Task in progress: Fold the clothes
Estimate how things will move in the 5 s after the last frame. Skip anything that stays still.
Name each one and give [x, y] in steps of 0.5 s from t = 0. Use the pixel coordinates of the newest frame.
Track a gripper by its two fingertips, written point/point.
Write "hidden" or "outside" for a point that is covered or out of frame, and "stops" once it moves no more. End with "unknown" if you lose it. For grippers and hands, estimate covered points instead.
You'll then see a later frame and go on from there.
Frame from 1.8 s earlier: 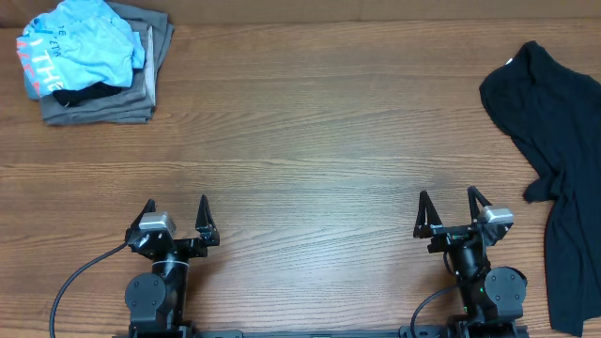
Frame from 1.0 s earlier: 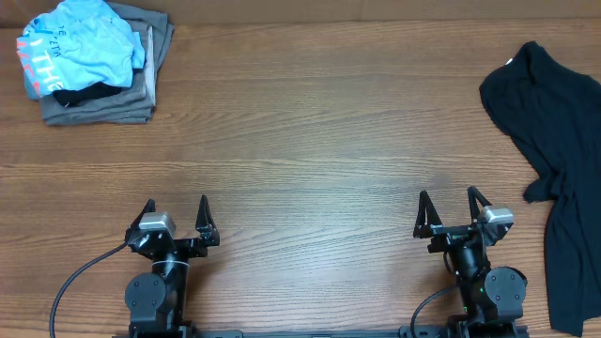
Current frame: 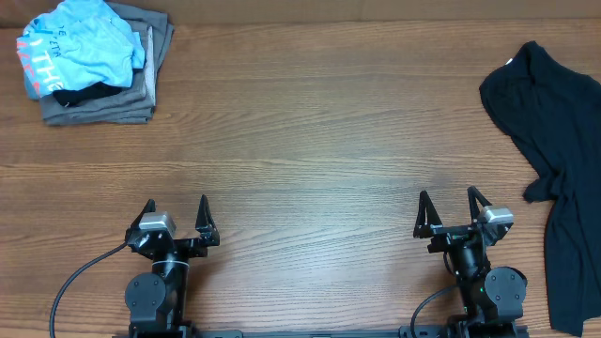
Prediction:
robot's right gripper: [421, 193]/[467, 189] [405, 204]/[435, 187] [447, 177]/[484, 165] [512, 69]/[565, 94] [533, 105]/[579, 125] [587, 122]/outside [599, 122]/outside [592, 132]/outside [599, 137]/outside outside outside

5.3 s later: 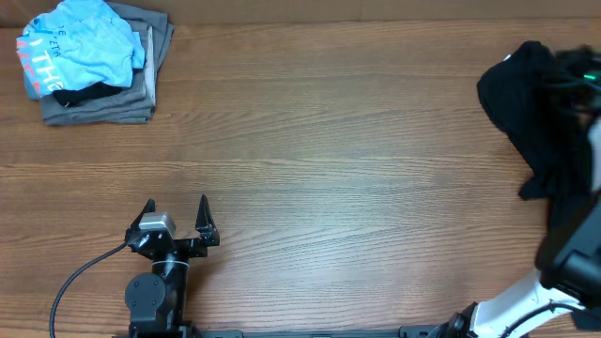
black T-shirt: [560, 154] [435, 111] [358, 134] [296, 152] stops
robot's left gripper: [154, 202]/[202, 196] [154, 202]/[203, 196] [154, 202]/[202, 196] [154, 202]/[202, 196] [154, 202]/[202, 196] [164, 195]/[212, 195] [186, 187]/[232, 194] [232, 175]/[277, 188] [229, 216]/[272, 221] [229, 220]/[262, 222] [219, 224]/[244, 226]
robot's right gripper: [544, 55]/[544, 55] [357, 70]/[357, 70] [232, 143]/[246, 140] [335, 88]/[372, 98] [346, 100]/[384, 113] [361, 93]/[398, 114] [358, 99]/[394, 120] stops

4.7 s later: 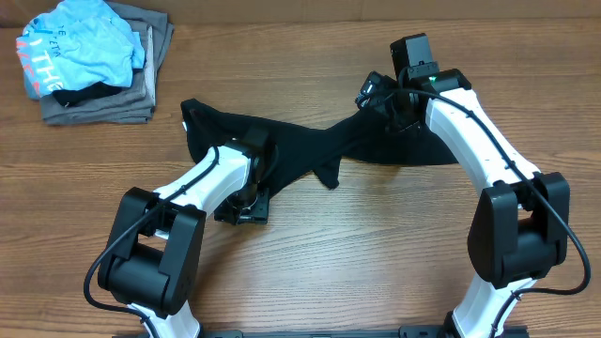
black T-shirt: [296, 152] [296, 152] [296, 152] [296, 152] [296, 152] [296, 150] [299, 146] [281, 160] [255, 175] [226, 182] [203, 187]
robot's left gripper: [229, 220]/[255, 222] [216, 217]/[242, 220] [224, 208]/[255, 214] [228, 207]/[252, 212] [237, 208]/[244, 210] [243, 193]/[244, 193] [227, 153]/[227, 153] [165, 144]/[165, 143] [152, 142]/[152, 142] [125, 135]/[125, 135] [101, 121]/[101, 121]
robot's right gripper: [362, 99]/[399, 121] [362, 99]/[399, 120] [363, 99]/[400, 121] [363, 100]/[400, 121] [363, 100]/[400, 121] [364, 100]/[401, 121] [368, 101]/[405, 122] [368, 99]/[405, 120] [365, 98]/[401, 119] [338, 104]/[368, 126] [304, 111]/[332, 130]

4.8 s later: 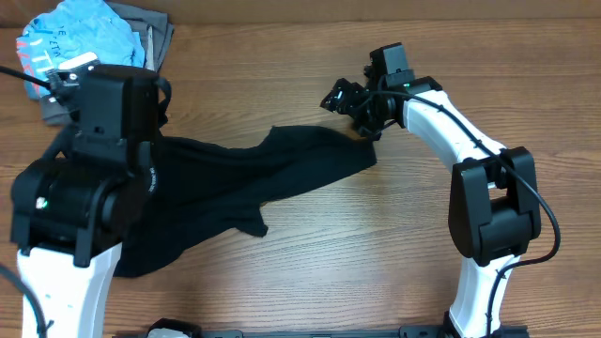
robot's left gripper: [107, 123]/[107, 123] [96, 121]/[96, 121] [93, 78]/[102, 73] [102, 119]/[156, 104] [202, 176]/[248, 172] [225, 238]/[262, 235] [218, 235]/[250, 220] [220, 235]/[247, 213] [213, 226]/[235, 208] [212, 224]/[232, 209] [215, 213]/[227, 206]
robot's right gripper: [321, 106]/[351, 126] [296, 116]/[324, 135] [318, 117]/[349, 138] [320, 116]/[353, 136] [323, 115]/[355, 135] [329, 115]/[362, 135] stops

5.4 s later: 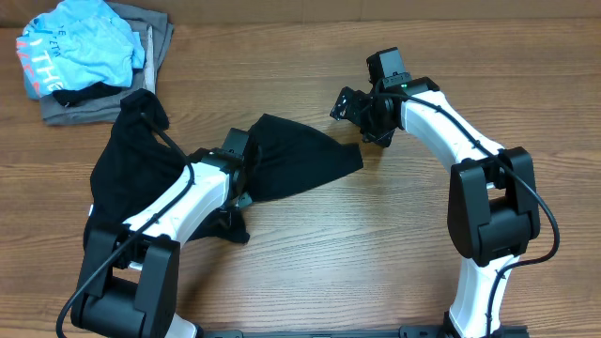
robot's left gripper: [217, 212]/[217, 212] [204, 195]/[204, 195] [200, 198]/[200, 198] [200, 198]/[200, 198] [200, 198]/[201, 198] [201, 197]/[202, 197] [201, 196]/[202, 196] [201, 196]/[202, 196] [201, 196]/[202, 196] [201, 196]/[203, 196] [200, 188]/[200, 188]
robot's right gripper: [333, 115]/[366, 135] [334, 120]/[368, 140] [330, 129]/[360, 147] [337, 131]/[365, 147] [335, 136]/[364, 149] [339, 140]/[363, 150] [348, 144]/[354, 146] [346, 143]/[358, 148] [348, 145]/[357, 148] [352, 149]/[353, 149] [360, 148]/[360, 148]

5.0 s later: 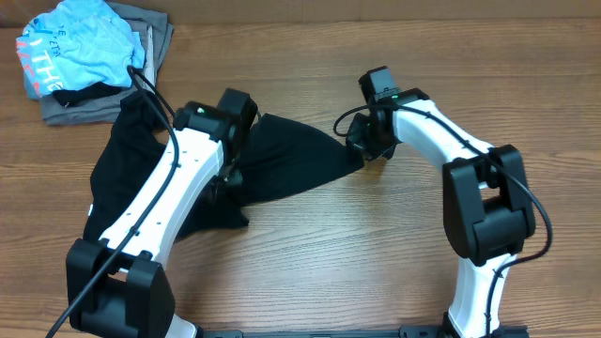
black T-shirt: [204, 174] [237, 158] [263, 140] [275, 165] [285, 152] [286, 144] [328, 115] [387, 29] [320, 72] [335, 100] [364, 137]
robot's left gripper: [200, 188]/[200, 188] [182, 147]/[182, 147] [94, 118]/[95, 118] [60, 114]/[60, 113] [88, 70]/[88, 70] [75, 64]/[75, 64] outside outside [176, 45]/[176, 45] [159, 50]/[159, 50] [188, 30]/[188, 30]
robot's right gripper: [360, 148]/[360, 148] [392, 102]/[393, 102] [491, 90]/[491, 90] [545, 96]/[545, 96] [572, 90]/[572, 90] [575, 78]/[575, 78] [480, 12]/[480, 12] outside [534, 74]/[534, 74] [574, 89]/[574, 89] [567, 55]/[567, 55]

